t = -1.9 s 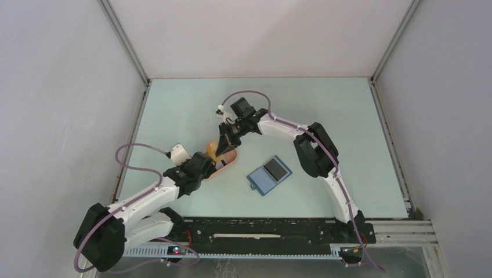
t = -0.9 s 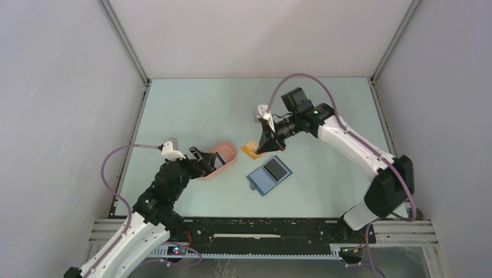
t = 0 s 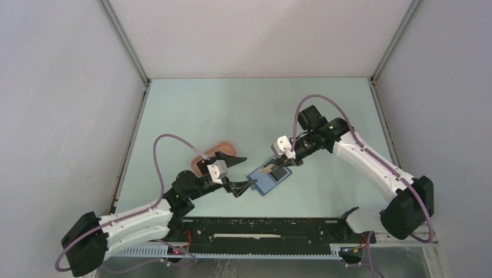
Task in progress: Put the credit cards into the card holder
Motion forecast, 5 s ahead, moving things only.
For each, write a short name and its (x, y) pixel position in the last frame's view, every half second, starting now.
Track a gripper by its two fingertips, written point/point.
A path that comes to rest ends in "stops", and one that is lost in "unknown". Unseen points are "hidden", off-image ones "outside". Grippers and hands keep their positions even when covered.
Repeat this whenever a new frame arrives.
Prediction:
orange credit card: (268, 167) (264, 167) (262, 163) (260, 170) (261, 178) (264, 180) (265, 180) (272, 167) (273, 166) (273, 169) (273, 170)
robot's left gripper: (248, 159)/(257, 179) (258, 167)/(260, 174) (260, 169)/(260, 169) (252, 171)/(252, 171) (254, 178)/(254, 178) (257, 176)/(257, 176) (257, 174)/(257, 174) (254, 165)/(257, 167) (263, 177)/(263, 177) (257, 180)/(257, 180) (257, 179)/(257, 179)
robot's right gripper: (272, 168)/(272, 168) (269, 168)/(269, 168) (268, 175)/(264, 165) (277, 165)/(276, 143) (268, 165)/(268, 153) (264, 171)/(264, 165) (262, 171)/(262, 171) (272, 156)/(272, 156) (272, 157)/(272, 157) stops

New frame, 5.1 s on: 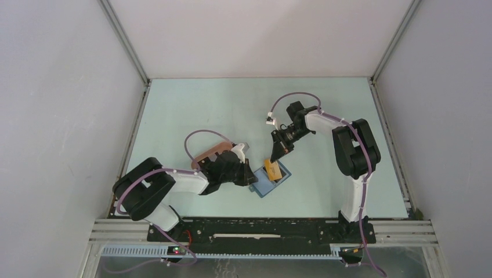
orange credit card: (273, 170) (273, 170) (273, 170) (272, 170) (272, 168) (272, 169) (271, 170) (269, 173) (269, 176) (270, 179) (269, 181)
robot's right gripper: (271, 161)/(271, 161) (271, 162)/(271, 162) (272, 161)/(272, 161) (271, 161)/(271, 161) (272, 159)/(272, 159) (270, 161)/(270, 161) (270, 161)/(270, 161) (269, 164)/(269, 164) (270, 169)/(270, 169) (269, 171)/(269, 171) (267, 173)/(267, 173)

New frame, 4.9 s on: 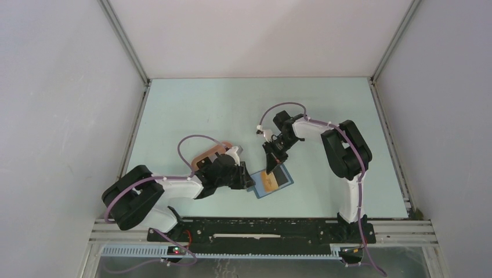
robot's left gripper: (251, 183)/(254, 183) (251, 183)/(255, 183) (247, 178)/(252, 178) (258, 173)/(265, 178) (259, 173)/(269, 175) (278, 174)/(289, 174) (277, 179)/(289, 179) (278, 179)/(290, 179) (273, 181)/(286, 180) (268, 182)/(281, 181) (266, 177)/(278, 176)

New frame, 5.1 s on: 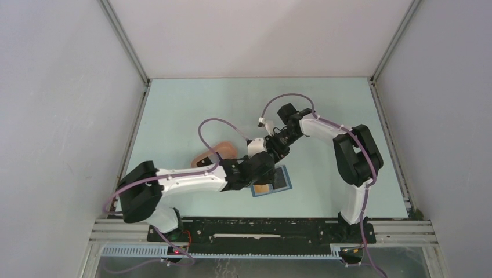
robot's left gripper: (262, 176)/(275, 175) (246, 167)/(265, 171) (241, 167)/(256, 170) (250, 172)/(262, 174) (251, 178)/(260, 177) (249, 183)/(258, 182) (251, 184)/(257, 183) (252, 184)/(257, 183) (253, 185)/(258, 184) (256, 184)/(258, 184) (257, 183)/(260, 182)
robot's right gripper: (267, 167)/(270, 165) (269, 164)/(269, 164) (267, 170)/(267, 170) (269, 174)/(269, 174) (268, 180)/(268, 180) stops

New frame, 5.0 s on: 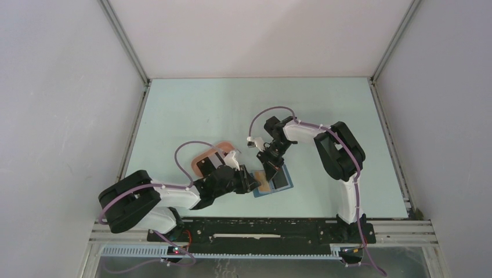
orange credit card: (261, 181) (263, 180) (263, 179) (265, 178) (266, 177) hidden hidden (277, 177) stops
robot's left gripper: (257, 183)/(260, 182) (260, 181)/(264, 181) (259, 180)/(265, 180) (265, 177)/(270, 178) (268, 177)/(273, 177) (272, 174)/(276, 175) (270, 175)/(272, 175) (266, 174)/(269, 174) (262, 170)/(266, 170) (279, 175)/(282, 176) (269, 179)/(273, 179)
robot's right gripper: (268, 180)/(268, 180) (267, 179)/(268, 178) (268, 173)/(269, 171) (268, 169)/(271, 168) (269, 165)/(272, 166) stops

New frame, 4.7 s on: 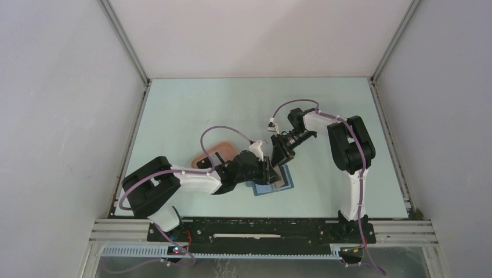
robot's left gripper: (277, 177)/(280, 178) (268, 179)/(272, 180) (263, 172)/(267, 173) (218, 148)/(237, 149) (190, 160)/(205, 152) (192, 172)/(202, 165) (197, 171)/(200, 169) stops
robot's right gripper: (271, 167)/(274, 167) (274, 166)/(278, 166) (282, 151)/(285, 149) (282, 140)/(286, 128) (238, 150)/(240, 144) (211, 156)/(218, 153) (205, 161)/(214, 158) (207, 162)/(216, 158) (204, 165)/(213, 162) stops

